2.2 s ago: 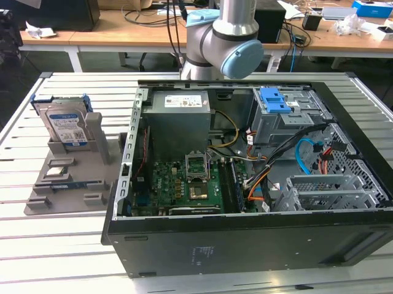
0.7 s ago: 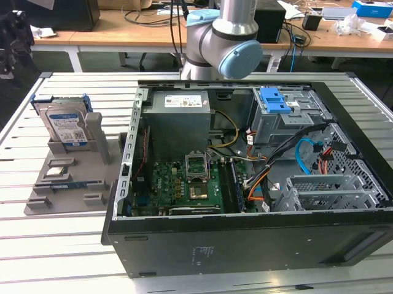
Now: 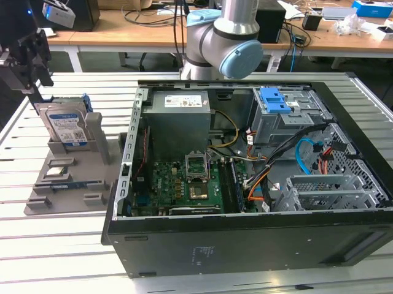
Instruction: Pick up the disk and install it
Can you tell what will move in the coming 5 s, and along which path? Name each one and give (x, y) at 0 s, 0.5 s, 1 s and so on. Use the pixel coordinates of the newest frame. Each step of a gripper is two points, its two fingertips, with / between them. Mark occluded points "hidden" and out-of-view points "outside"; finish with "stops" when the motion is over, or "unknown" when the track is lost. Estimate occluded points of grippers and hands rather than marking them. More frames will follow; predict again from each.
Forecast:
gripper: (47, 86)/(37, 100) (52, 90)/(43, 105) (55, 92)/(46, 106) (57, 95)/(50, 109) (59, 99)/(52, 113) (61, 103)/(54, 118) (63, 106)/(56, 120) (63, 106)/(56, 120) (62, 110)/(58, 117) stops

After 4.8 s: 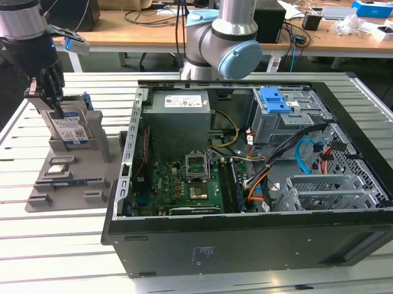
hard disk in blue caddy: (68, 121) (67, 120) (67, 119) (66, 115) (64, 111) (62, 107) (61, 104) (60, 100) (59, 96) (57, 90) (55, 84)
gripper: (62, 110)/(58, 117) (62, 110)/(58, 118) (61, 107)/(57, 115) (59, 104)/(56, 111) (57, 99)/(54, 107) (56, 95)/(52, 103) (54, 91)/(51, 99) (53, 87)/(49, 95) (51, 82)/(46, 89) (48, 76)/(44, 83) (45, 69)/(40, 76)

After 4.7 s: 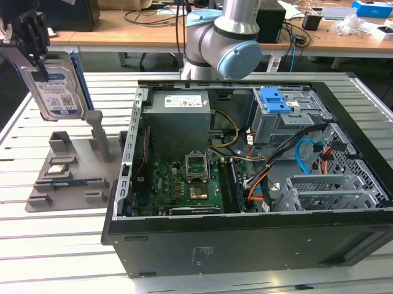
hard disk in blue caddy: (56, 87) (54, 81) (51, 75) (49, 69) (46, 61) (43, 53) (40, 45) (37, 37) (35, 29) (32, 21) (29, 12)
gripper: (47, 73)/(43, 81) (44, 67)/(39, 74) (41, 60)/(36, 67) (38, 53)/(33, 60) (35, 45)/(29, 52) (31, 37)/(26, 44) (26, 26)/(20, 32) (22, 17)/(16, 23) (19, 9)/(12, 14) (16, 1)/(9, 6) outside

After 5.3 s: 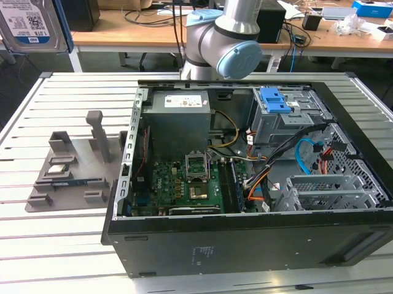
hard disk in blue caddy: (27, 6) (26, 4) (25, 2) (25, 2) (27, 2) (34, 2) (41, 2) (48, 2) (65, 2) (79, 2) (92, 2)

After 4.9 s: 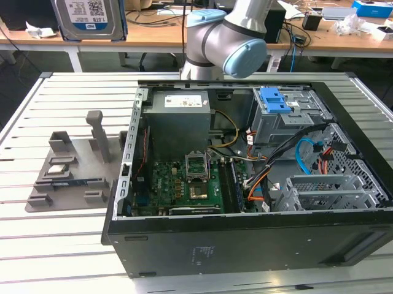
hard disk in blue caddy: (88, 2) (104, 2) (117, 2) (129, 2) (141, 2) (163, 2) (187, 2) (198, 2) (210, 2) (217, 2) (221, 2)

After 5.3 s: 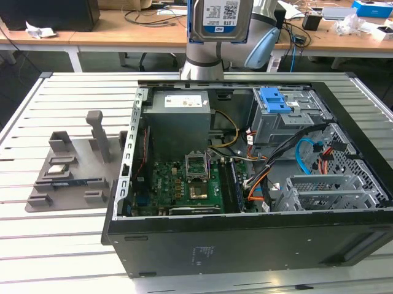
hard disk in blue caddy: (221, 2) (223, 5) (224, 7) (225, 9) (227, 12) (228, 15) (230, 18) (231, 21) (233, 25) (234, 29) (236, 34)
gripper: outside outside outside outside outside outside outside outside outside outside outside/(228, 2)

